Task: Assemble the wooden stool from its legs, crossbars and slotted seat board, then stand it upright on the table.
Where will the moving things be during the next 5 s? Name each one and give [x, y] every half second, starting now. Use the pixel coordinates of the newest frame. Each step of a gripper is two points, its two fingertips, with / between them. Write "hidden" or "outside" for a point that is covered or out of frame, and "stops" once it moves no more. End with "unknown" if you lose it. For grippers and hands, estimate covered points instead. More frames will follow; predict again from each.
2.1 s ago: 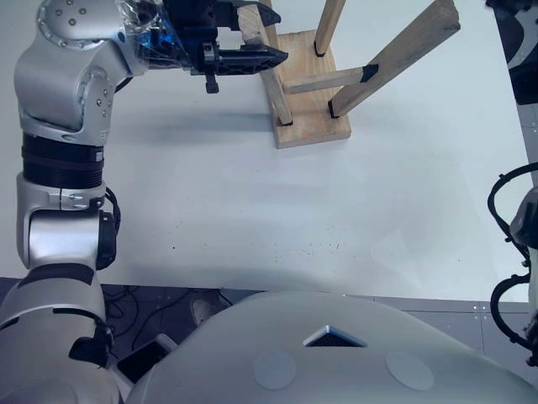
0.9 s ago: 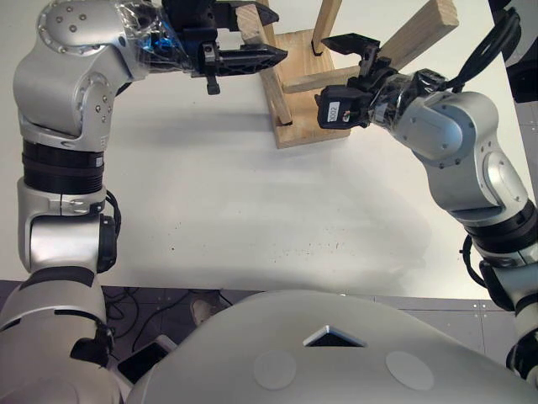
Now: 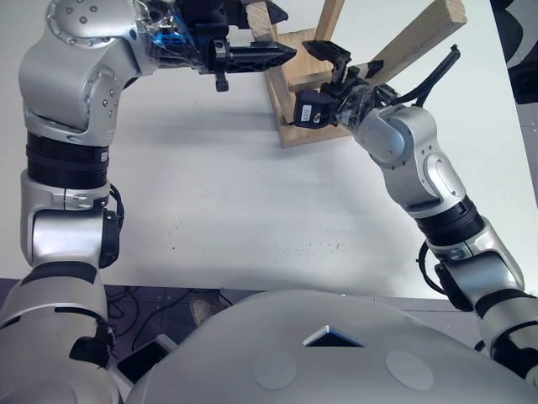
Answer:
wooden stool: [324, 63] [326, 62] [328, 62] [328, 61] [329, 62] [333, 63] [331, 65] [327, 67] [326, 67] [318, 66] [289, 65]
left gripper: [297, 52]/[288, 16] [303, 51]/[295, 15] [306, 48]/[298, 12] [307, 46]/[298, 12] [312, 49]/[304, 16] [320, 51]/[312, 18] [310, 95]/[300, 62] [289, 124]/[277, 95] [256, 113]/[245, 95] [219, 89]/[212, 84] [207, 53]/[197, 47]
right gripper: [297, 94]/[302, 43] [296, 87]/[301, 32] [297, 85]/[304, 44] [301, 82]/[305, 53] [303, 81]/[306, 56] [306, 86]/[309, 61] [308, 101]/[313, 68] [330, 125]/[336, 83] outside outside outside

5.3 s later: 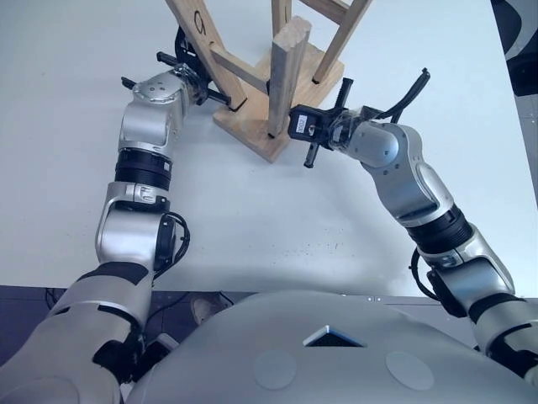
wooden stool: [272, 64] [274, 64] [273, 63] [282, 60] [286, 57] [278, 55] [282, 69] [298, 81] [308, 86] [304, 90] [301, 95]
left gripper: [200, 32]/[188, 25] [170, 76]/[163, 72] [257, 136]/[244, 124] [292, 127]/[276, 115] [305, 118]/[287, 105] [278, 111]/[261, 98] [252, 121]/[239, 106] [254, 134]/[244, 118] [256, 102]/[250, 98] [224, 120]/[217, 110] [191, 138]/[184, 122]
right gripper: [288, 118]/[299, 105] [336, 100]/[340, 90] [369, 61]/[388, 39] [362, 73]/[382, 48] [360, 76]/[378, 50] [359, 92]/[374, 63] [351, 117]/[364, 87] [333, 122]/[348, 101] [340, 114]/[343, 120] [364, 129]/[367, 124] [388, 143]/[392, 127]

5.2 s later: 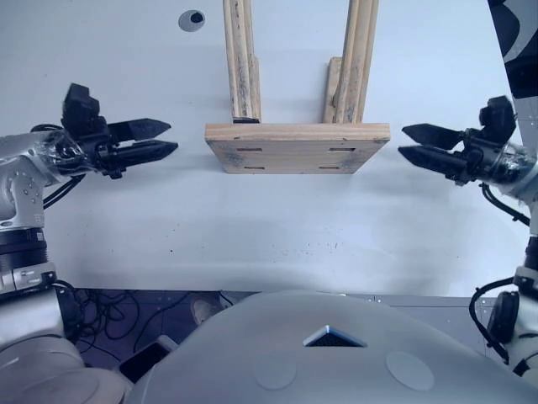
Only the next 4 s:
wooden stool: [299, 97] [299, 97] [301, 88] [313, 46] [301, 29] [340, 38] [348, 36] stops
left gripper: [178, 146]/[171, 126] [224, 165]/[220, 141] [230, 133]/[221, 114] [212, 1]/[214, 20] [220, 0]/[220, 0] [71, 0]/[50, 0] [126, 0]/[118, 0] [170, 27]/[164, 29] [210, 72]/[206, 74]
right gripper: [398, 149]/[402, 129] [340, 169]/[353, 145] [348, 155]/[357, 135] [402, 55]/[395, 72] [370, 0]/[366, 0] [412, 0]/[399, 4] [425, 0]/[408, 0] [492, 0]/[481, 0] [422, 88]/[446, 94]

